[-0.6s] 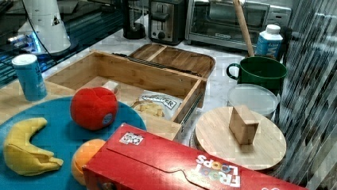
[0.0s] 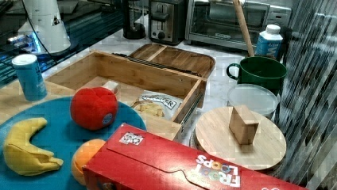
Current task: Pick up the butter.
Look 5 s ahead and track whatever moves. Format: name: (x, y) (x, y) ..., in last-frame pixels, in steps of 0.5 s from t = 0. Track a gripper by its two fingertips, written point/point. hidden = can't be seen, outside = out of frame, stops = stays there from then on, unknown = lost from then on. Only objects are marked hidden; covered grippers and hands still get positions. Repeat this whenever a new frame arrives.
black robot gripper: outside outside outside (91, 18)/(129, 23) (89, 29)/(128, 34) (88, 43)/(126, 49) (86, 57)/(122, 64) (88, 72)/(121, 78) (91, 83)/(121, 89) (92, 87)/(114, 92) (93, 90)/(108, 95)

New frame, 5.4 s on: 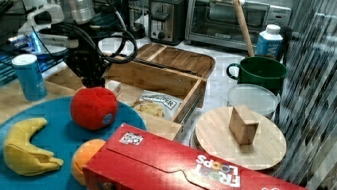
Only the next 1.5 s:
wrapped stick of butter: (103, 94) (101, 82) (99, 69) (98, 59)
black robot gripper: (93, 93)/(103, 98) (91, 80)/(102, 86) (89, 67)/(101, 73) (87, 57)/(100, 64)

